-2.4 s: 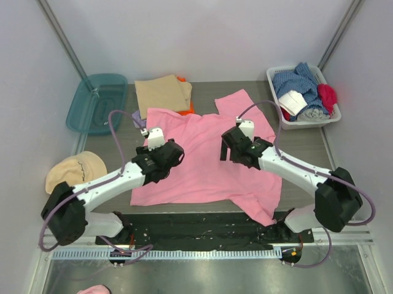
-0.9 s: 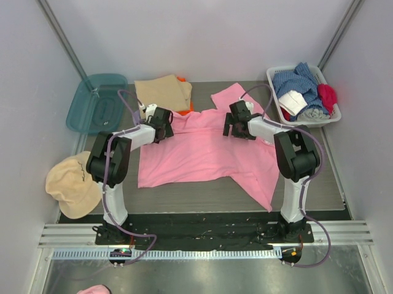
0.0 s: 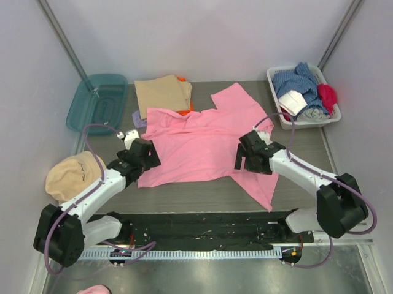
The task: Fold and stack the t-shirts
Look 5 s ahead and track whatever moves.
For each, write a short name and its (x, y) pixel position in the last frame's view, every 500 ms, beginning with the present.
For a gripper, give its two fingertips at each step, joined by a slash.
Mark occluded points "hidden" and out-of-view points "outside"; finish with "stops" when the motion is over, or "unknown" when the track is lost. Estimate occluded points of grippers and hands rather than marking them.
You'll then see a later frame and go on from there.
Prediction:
robot's right gripper: (241, 168)/(262, 171) (240, 172)/(261, 176) (237, 174)/(257, 179) (232, 172)/(251, 177) (231, 180)/(250, 184) (243, 180)/(245, 181) (242, 184)/(242, 184) (237, 192)/(237, 192) (233, 180)/(251, 183) (242, 168)/(255, 171) (245, 173)/(254, 175)

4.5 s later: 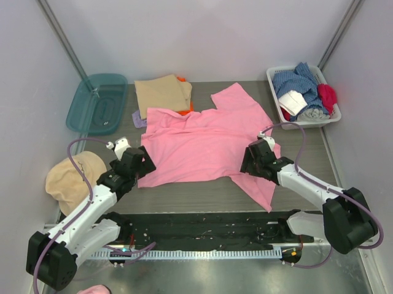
robot's left gripper: (132, 172)/(150, 163) (132, 172)/(151, 163) (131, 173)/(150, 163) (131, 173)/(150, 163) (131, 174)/(150, 164) (131, 175)/(150, 165) (134, 168)/(154, 159) (132, 170)/(152, 162) (133, 160)/(153, 153) (147, 128)/(164, 124) (154, 131)/(169, 128)
robot's right gripper: (243, 168)/(256, 171) (245, 173)/(253, 175) (248, 175)/(249, 175) (245, 178)/(245, 178) (234, 187)/(235, 187) (227, 192)/(238, 192) (240, 171)/(252, 174) (240, 158)/(252, 160) (236, 133)/(248, 136) (235, 118)/(245, 121) (234, 119)/(245, 122)

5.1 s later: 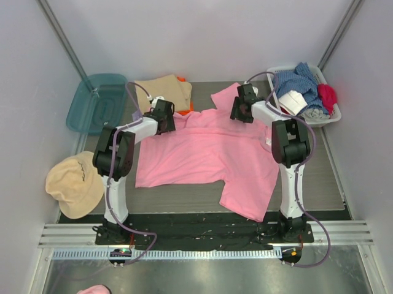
robot's left gripper: (154, 131)/(169, 128) (152, 129)/(166, 126) (151, 126)/(166, 122) (134, 116)/(152, 107) (134, 152)/(151, 143) (136, 160)/(153, 152) (135, 180)/(147, 172) (135, 185)/(144, 178) (137, 186)/(145, 181) (142, 182)/(144, 181) (139, 175)/(139, 175)
robot's right gripper: (234, 119)/(245, 121) (235, 110)/(246, 112) (237, 108)/(249, 111) (254, 121)/(272, 128) (251, 172)/(268, 181) (252, 182)/(269, 191) (249, 179)/(266, 188) stops

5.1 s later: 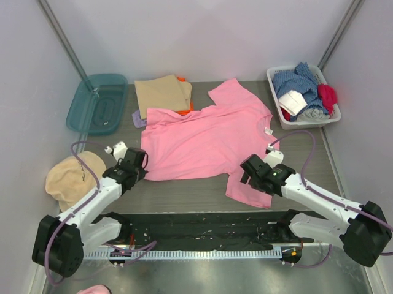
robot's left gripper: (139, 173)/(139, 173) (131, 157)/(131, 156) (126, 155)/(126, 155) (121, 155)/(121, 155) (121, 155)/(122, 155) (122, 155)/(122, 155) (122, 155)/(122, 155) (122, 153)/(122, 153) (127, 170)/(127, 170) (132, 176)/(132, 176) (135, 175)/(135, 175)
robot's right gripper: (247, 180)/(265, 187) (249, 186)/(267, 193) (246, 192)/(264, 198) (249, 200)/(263, 205) (248, 205)/(257, 209) (248, 207)/(253, 209) (251, 208)/(251, 208) (253, 194)/(253, 194) (264, 181)/(264, 181) (269, 177)/(269, 177) (272, 166)/(272, 166)

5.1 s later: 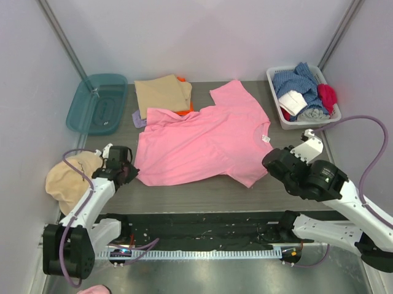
pink t-shirt: (207, 138) (207, 136) (207, 135) (207, 133) (207, 131) (208, 129) stops
robot's left gripper: (135, 174)/(135, 173) (138, 158)/(138, 158) (140, 155)/(140, 155) (141, 145)/(141, 145) (137, 145)/(138, 145) (135, 139)/(135, 139) (135, 138)/(136, 138) (137, 133)/(137, 133) (139, 133)/(139, 132) (130, 132)/(144, 120) (131, 163)/(145, 152)
robot's right gripper: (273, 163)/(273, 163) (266, 150)/(266, 150) (272, 137)/(272, 137) (269, 128)/(269, 128) (277, 125)/(277, 125) (275, 121)/(275, 121) (274, 119)/(274, 119) (276, 115)/(276, 115) (275, 116)/(275, 116) (269, 109)/(281, 114) (268, 140)/(280, 146)

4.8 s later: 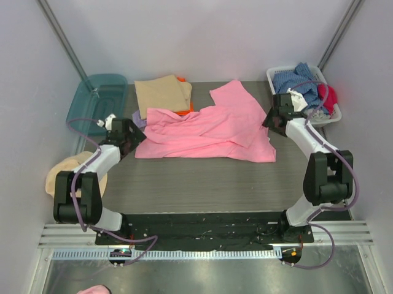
pink t-shirt: (208, 127) (208, 127) (208, 127) (208, 127) (208, 127) (208, 133) (208, 139) (208, 145) (208, 152) (208, 156) (208, 159)
robot's left gripper: (129, 149)/(143, 137) (132, 162)/(145, 151) (131, 161)/(144, 151) (132, 161)/(143, 152) (134, 159)/(139, 154) (138, 155)/(138, 155) (132, 162)/(132, 162) (129, 175)/(129, 175) (126, 183)/(126, 183) (121, 191)/(125, 185) (111, 179)/(126, 161)
robot's right gripper: (269, 126)/(281, 131) (267, 151)/(279, 156) (268, 153)/(277, 157) (271, 159)/(271, 159) (271, 159)/(271, 159) (271, 160)/(271, 160) (275, 168)/(275, 168) (280, 176)/(280, 176) (283, 182)/(284, 182) (284, 185)/(286, 187) (274, 156)/(293, 169)

